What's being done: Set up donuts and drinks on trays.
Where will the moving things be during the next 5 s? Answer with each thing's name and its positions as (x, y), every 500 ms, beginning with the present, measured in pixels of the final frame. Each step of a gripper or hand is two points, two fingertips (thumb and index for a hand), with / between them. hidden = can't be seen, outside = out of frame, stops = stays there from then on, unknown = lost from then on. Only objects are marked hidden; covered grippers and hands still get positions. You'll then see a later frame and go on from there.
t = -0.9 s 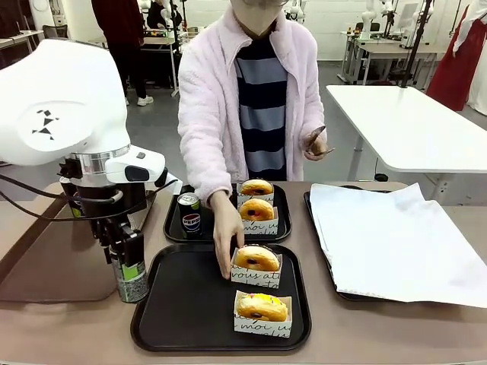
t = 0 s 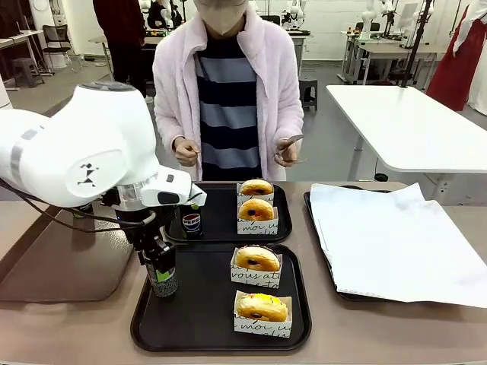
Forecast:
metal tongs: (288, 150) (283, 148) (281, 149) (292, 152) (296, 155) (296, 156) (295, 155) stops
hand on the left: (199, 151)/(194, 155) (193, 154)/(189, 157) (193, 155)/(188, 158) (206, 154)/(202, 158) (212, 155)/(207, 158) stops
hand on the right: (280, 146)/(287, 160) (275, 144)/(282, 158) (272, 146)/(279, 160) (284, 147)/(291, 162) (288, 148)/(296, 164) (289, 149)/(296, 164) (288, 150)/(295, 162) stops
robot's left gripper: (162, 277)/(147, 263) (167, 281)/(150, 261) (169, 272)/(146, 246) (152, 241)/(125, 216) (150, 238)/(122, 214) (105, 228)/(73, 212) (38, 221)/outside (38, 221)/outside outside outside outside

